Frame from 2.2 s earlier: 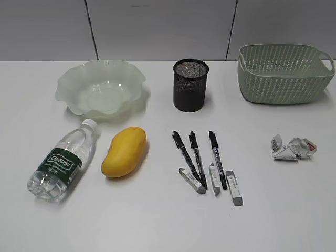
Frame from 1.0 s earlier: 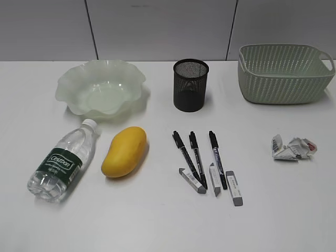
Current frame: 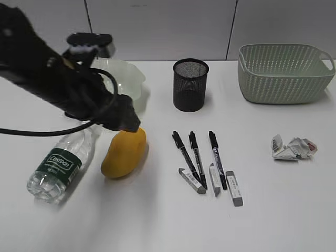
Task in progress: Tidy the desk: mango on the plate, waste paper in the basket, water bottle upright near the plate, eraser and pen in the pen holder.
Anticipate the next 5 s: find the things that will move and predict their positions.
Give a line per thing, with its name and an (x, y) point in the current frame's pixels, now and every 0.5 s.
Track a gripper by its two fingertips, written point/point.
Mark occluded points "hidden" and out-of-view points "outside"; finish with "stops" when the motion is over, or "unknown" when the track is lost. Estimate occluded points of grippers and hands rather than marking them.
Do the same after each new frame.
yellow mango: (124, 152) (125, 152) (124, 142) (110, 94) (98, 62) (102, 74) (106, 76) (111, 84) stops
robot's left gripper: (107, 118)/(133, 126) (110, 140)/(137, 148) (114, 143)/(139, 150) (96, 32)/(123, 38) (90, 68)/(113, 73) (91, 67)/(115, 73) (90, 64)/(116, 69) (80, 49)/(101, 53) outside outside outside

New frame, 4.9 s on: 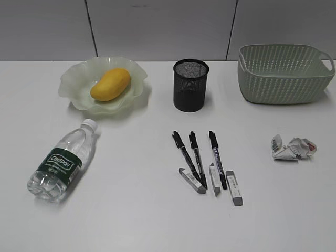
robot's right gripper: outside outside outside outside outside outside outside outside outside (311, 144)/(333, 137) (301, 153)/(312, 149)

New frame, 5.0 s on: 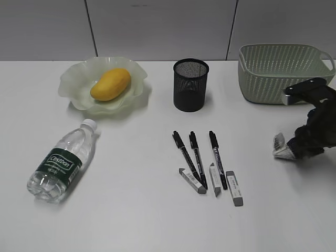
robot's right gripper: (301, 153)/(312, 149) (319, 63)/(319, 63) (278, 56)/(301, 52) (331, 92)/outside outside stops

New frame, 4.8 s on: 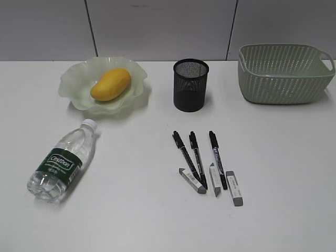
water bottle with green label: (62, 162) (62, 162) (62, 162) (61, 162) (55, 161) (55, 126) (65, 111) (71, 119) stops
robot's left gripper: outside outside (43, 119)/(69, 124) (71, 134)/(95, 140) (70, 141)/(87, 146) (37, 77)/(58, 82) (54, 93)/(74, 97) (55, 88)/(81, 93) (24, 67)/(53, 70) outside outside

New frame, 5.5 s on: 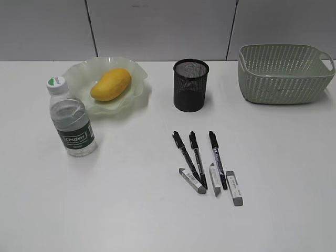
black marker pen: (218, 160) (218, 160) (218, 160) (220, 160) (221, 160) (223, 155) (227, 150) (229, 149) (228, 111) (218, 39) (198, 35)
grey and white eraser: (234, 188) (234, 188) (234, 188) (234, 188) (235, 188) (248, 189) (258, 191) stops
robot's right gripper: outside (335, 156)/outside (227, 138)/(240, 137) (209, 137)/(224, 136) (215, 144)/(226, 143) (216, 141)/(220, 140) (223, 71)/(224, 71) (211, 135)/(228, 130) (214, 139)/(218, 137) (227, 18)/(232, 17) (189, 24)/(193, 23)

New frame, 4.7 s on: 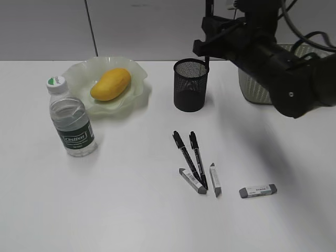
black marker pen: (208, 30) (197, 45) (191, 72) (188, 85) (188, 85) (188, 85) (188, 85) (188, 85) (188, 85) hidden hidden
robot's left gripper: outside outside outside outside outside outside outside (133, 127)/(151, 132) (174, 136)/(194, 138) (172, 138)/(189, 138) (174, 142)/(183, 142)
robot's right gripper: (205, 22)/(210, 22) (187, 41)/(191, 41) (179, 51)/(197, 48) (263, 69)/(290, 60) outside stops

